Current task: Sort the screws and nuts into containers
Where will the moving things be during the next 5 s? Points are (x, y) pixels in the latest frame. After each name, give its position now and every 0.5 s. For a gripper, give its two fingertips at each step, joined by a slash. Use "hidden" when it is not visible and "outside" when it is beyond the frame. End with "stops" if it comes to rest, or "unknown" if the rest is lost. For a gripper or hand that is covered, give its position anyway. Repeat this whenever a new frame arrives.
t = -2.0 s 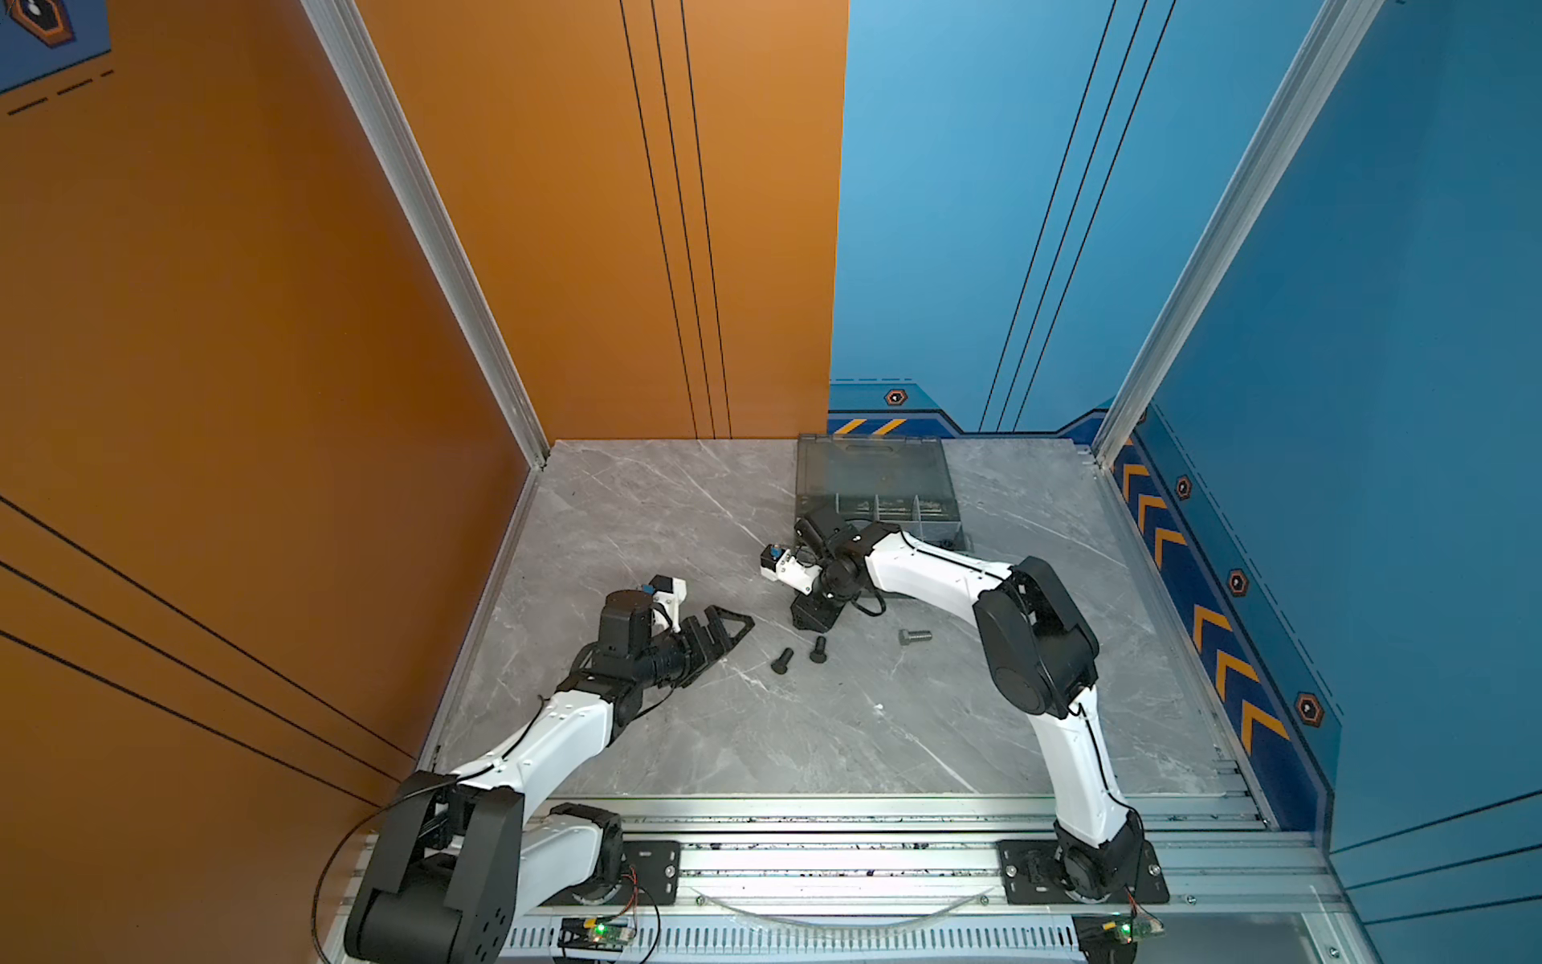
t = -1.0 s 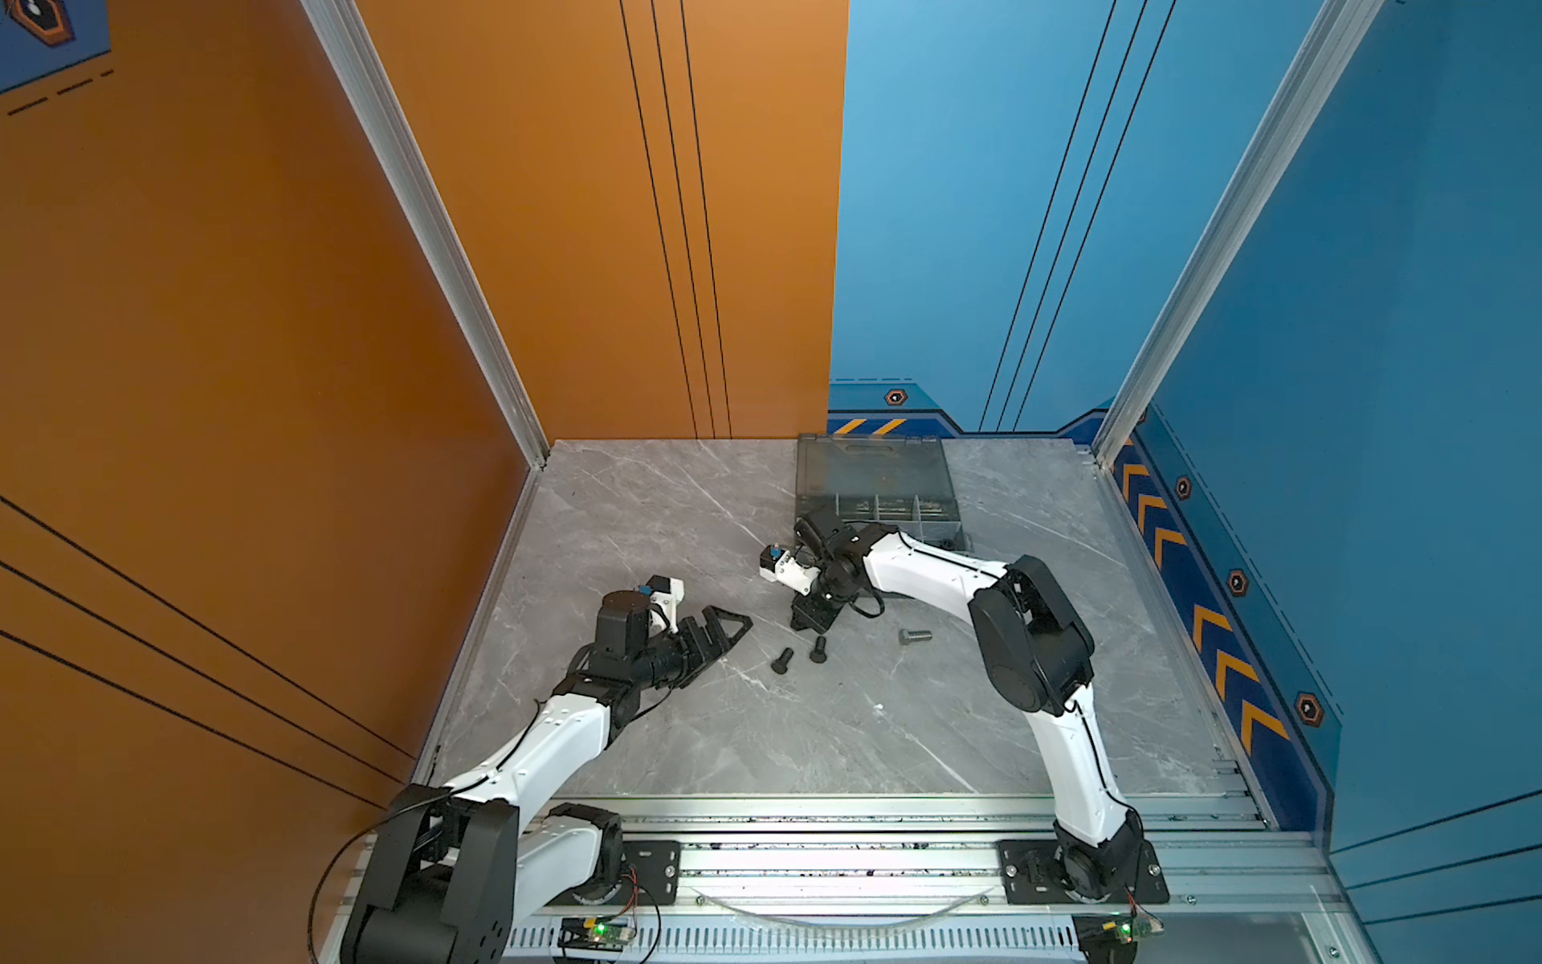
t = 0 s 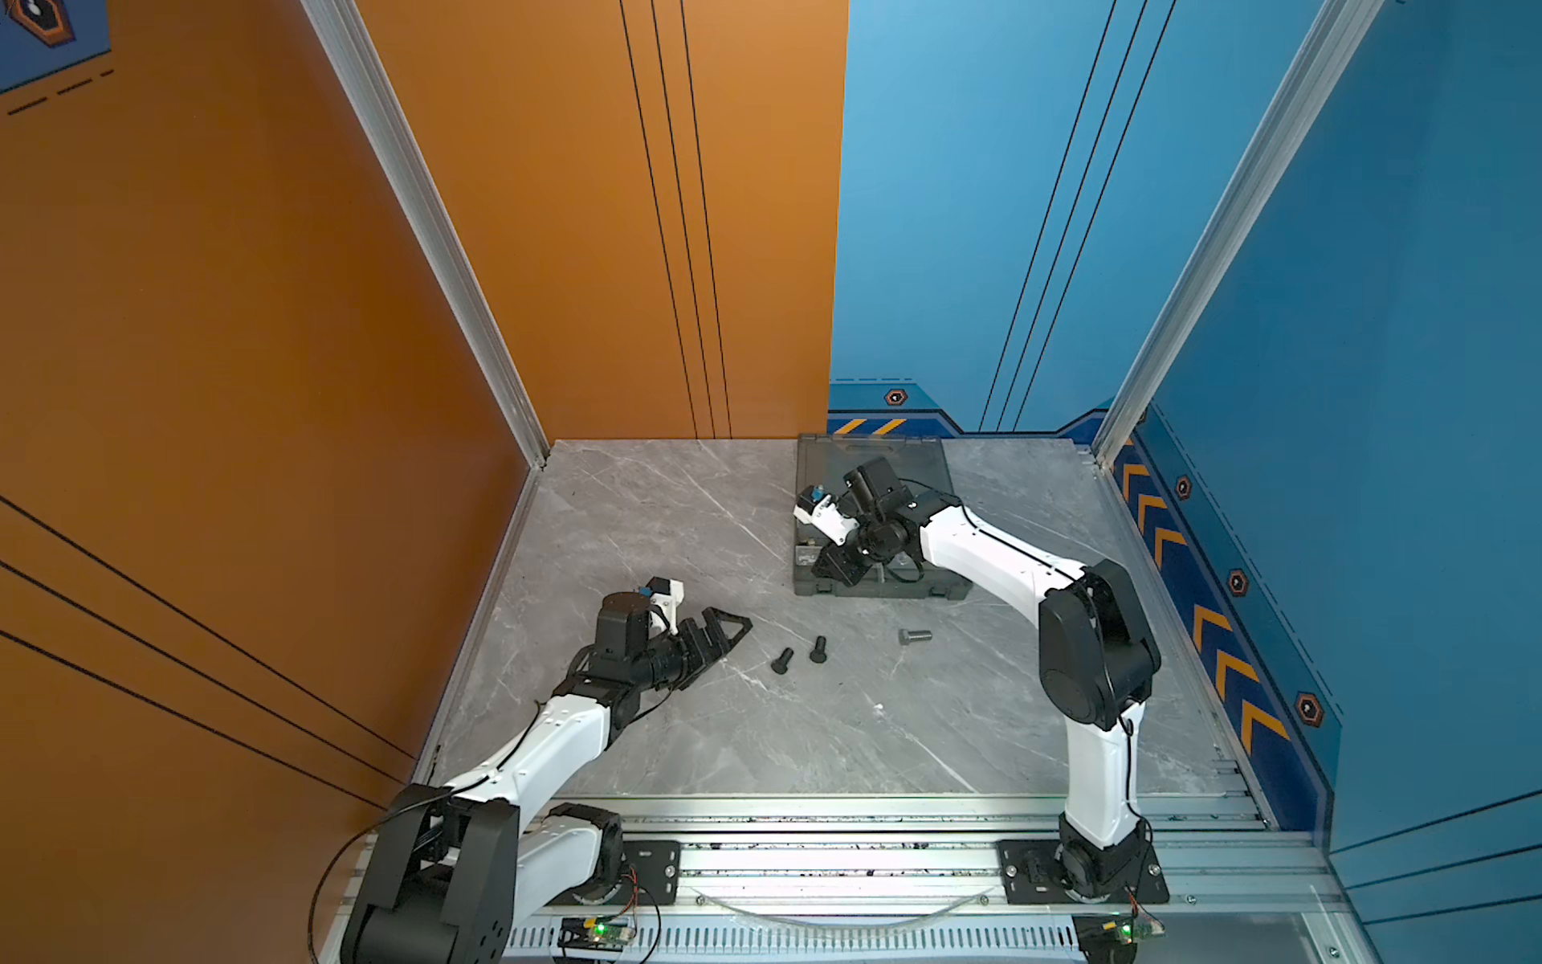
robot's left gripper: (718, 651)/(749, 624) (718, 653)/(749, 625) (718, 654)/(749, 626) (718, 654)/(749, 626) (717, 655)/(749, 628) (710, 663)/(749, 638) (723, 647)/(778, 649) (744, 643)/(799, 657) (745, 654)/(795, 668) (753, 660)/(792, 670) (764, 657)/(792, 663)
robot's right gripper: (817, 569)/(822, 564) (825, 560)/(831, 554) (822, 566)/(835, 554) (826, 561)/(841, 546) (806, 617)/(826, 602) (811, 635)/(835, 624) (838, 637)/(864, 629) (870, 634)/(896, 629) (878, 645)/(905, 641) stops

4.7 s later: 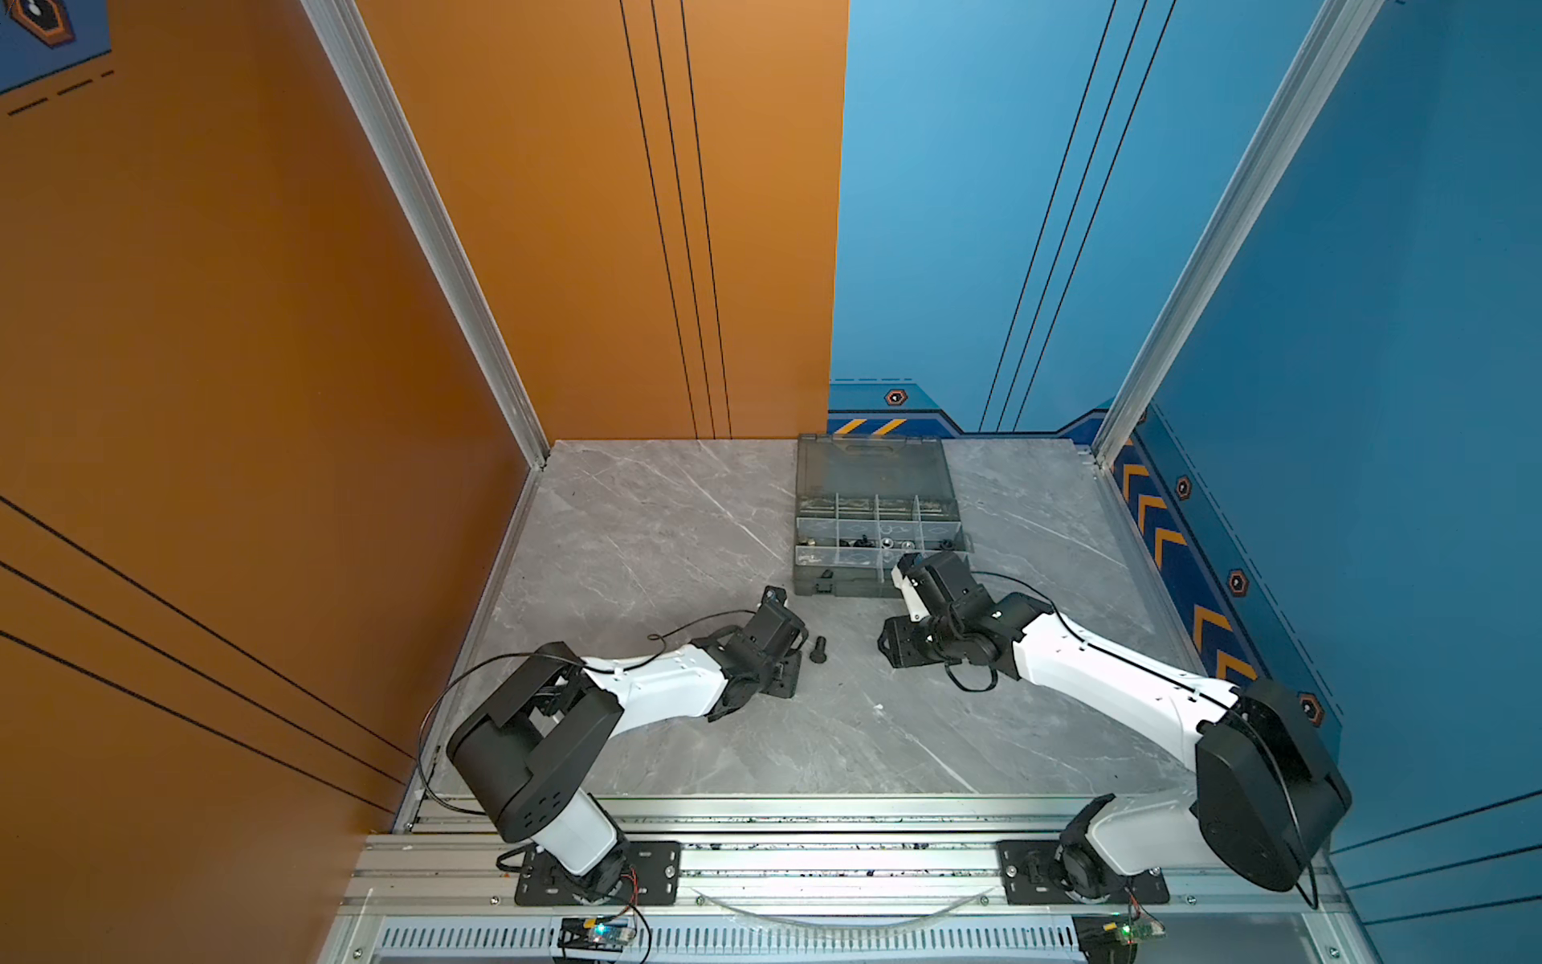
robot's left gripper: (757, 658)/(793, 667) (770, 658)/(792, 663) (779, 658)/(794, 661) (774, 615)/(789, 616) (796, 559)/(810, 558) (812, 551)/(825, 550) (817, 551)/(831, 550) (807, 554)/(839, 554) (796, 585)/(842, 590) (782, 634)/(840, 641) (785, 649)/(839, 656)
robot's right gripper: (880, 645)/(907, 641) (880, 645)/(907, 641) (881, 644)/(908, 640) (891, 631)/(918, 628) (899, 576)/(925, 578) (897, 586)/(923, 589) (898, 586)/(923, 590) (900, 595)/(925, 599) stops

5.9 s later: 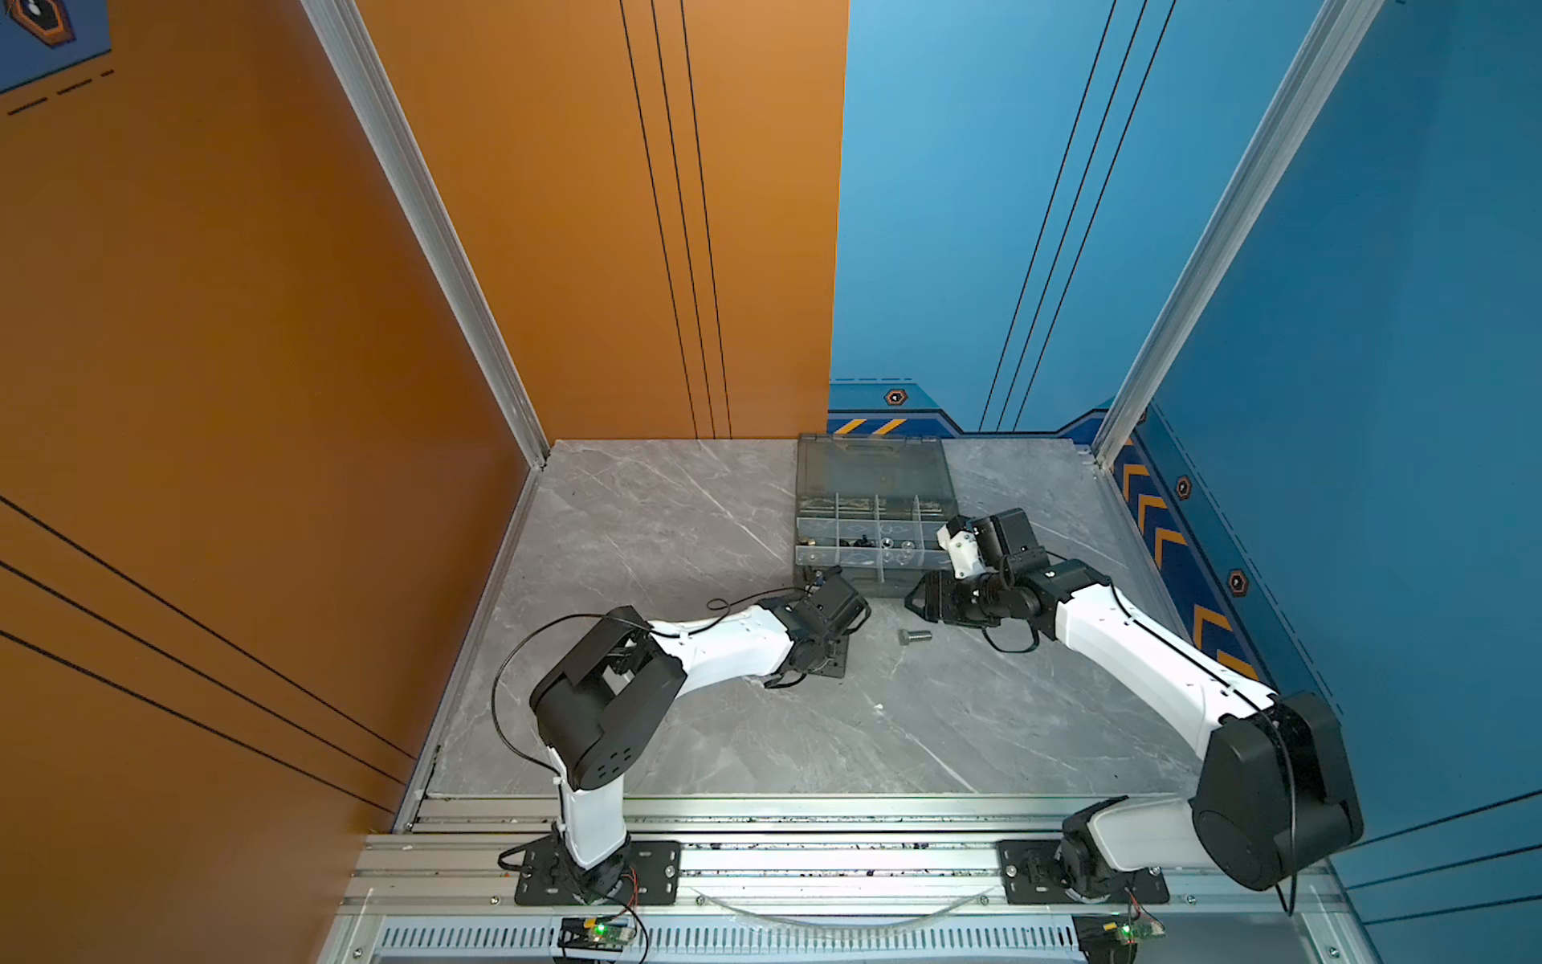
robot's left gripper: (805, 651)/(838, 656) (813, 655)/(833, 658) (816, 654)/(833, 657) (821, 632)/(838, 635) (830, 569)/(846, 570) (831, 564)/(846, 564) (833, 563)/(848, 563) (833, 562)/(848, 563) (824, 560)/(857, 561) (805, 548)/(853, 548) (773, 594)/(829, 593)

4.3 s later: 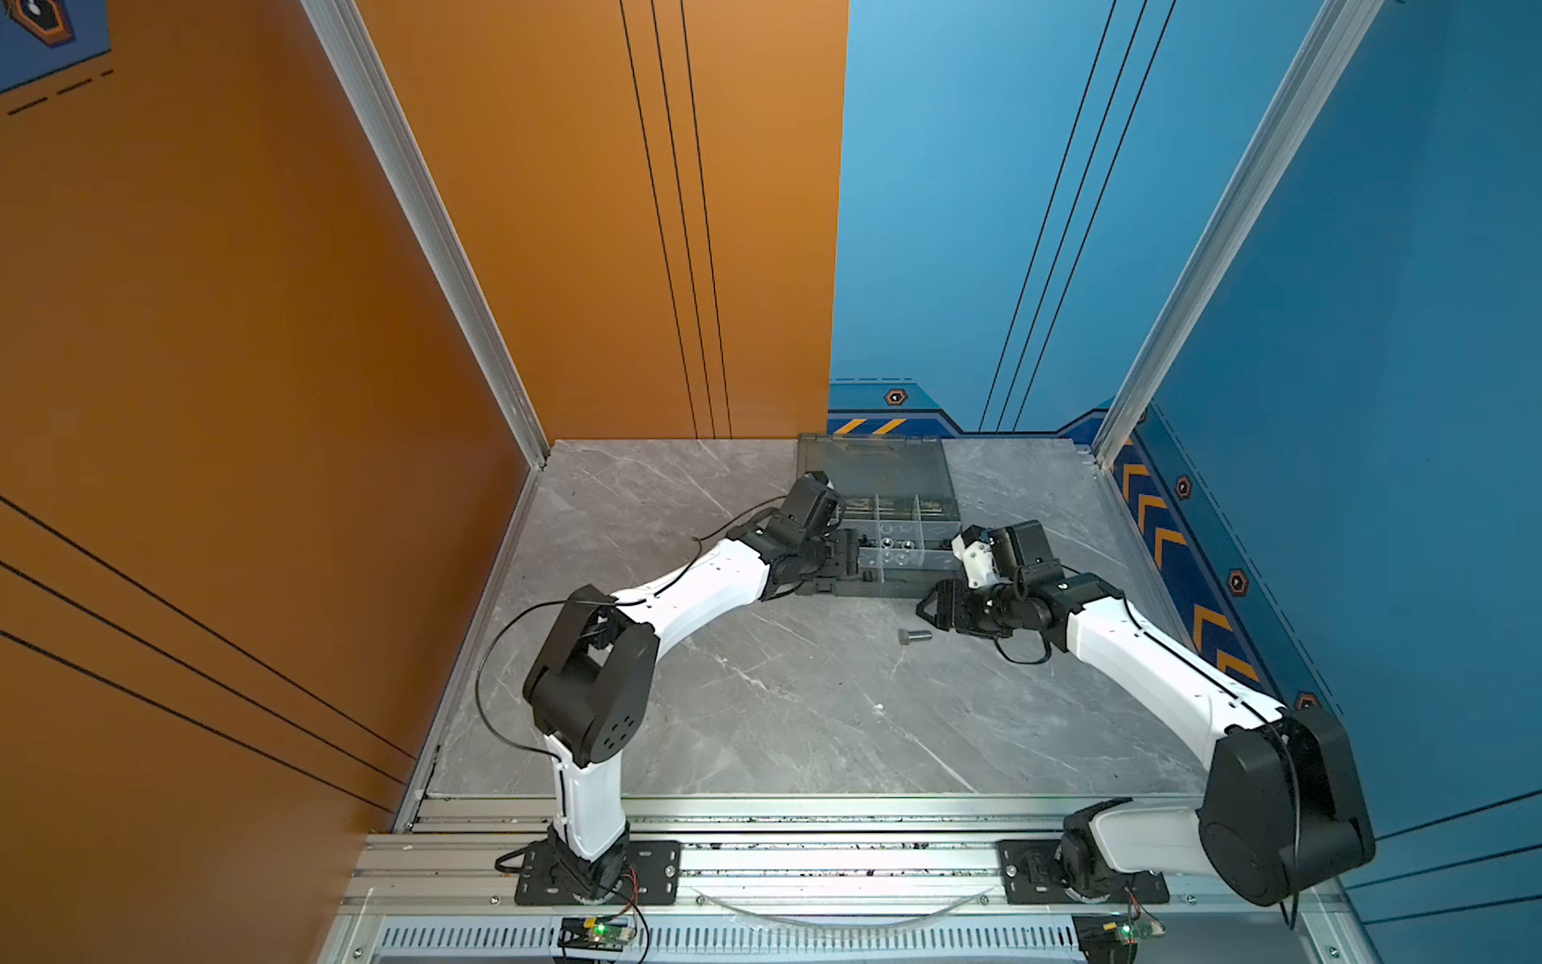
robot's left gripper: (815, 549)/(857, 550) (782, 578)/(839, 578) (765, 601)/(821, 598) (754, 607)/(809, 600) stops
robot's right gripper: (918, 611)/(946, 617) (918, 613)/(946, 618) (919, 601)/(946, 597) (913, 610)/(936, 594) (897, 629)/(912, 605) (901, 645)/(914, 622) (900, 659)/(912, 637) (905, 651)/(909, 645) (905, 650)/(909, 644) (911, 589)/(916, 584) (912, 557)/(917, 552)

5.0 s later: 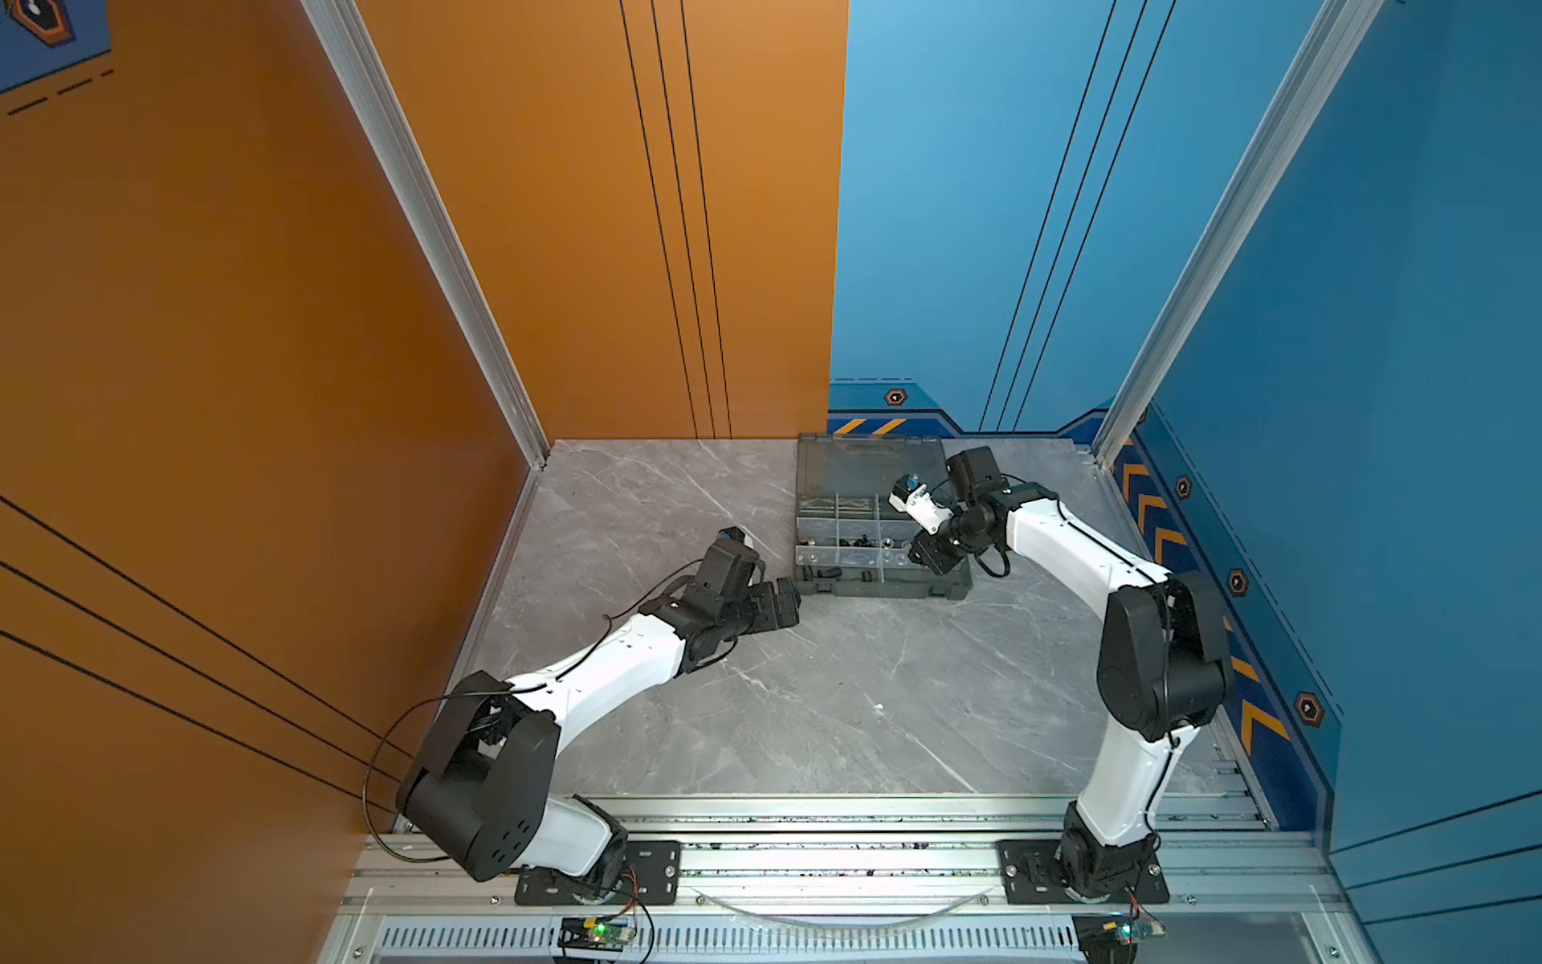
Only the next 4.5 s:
robot's left gripper: (744, 607)/(798, 597) (742, 610)/(796, 600) (737, 607)/(792, 598) (696, 580)/(757, 578) (615, 583)/(679, 579) (586, 590)/(647, 583) (595, 588)/(654, 582) stops
robot's right gripper: (912, 557)/(917, 552) (914, 566)/(919, 562) (911, 565)/(926, 553) (944, 554)/(968, 545) (1006, 573)/(1036, 574) (1024, 568)/(1054, 573) (1002, 572)/(1036, 574) (994, 576)/(1050, 579) stops

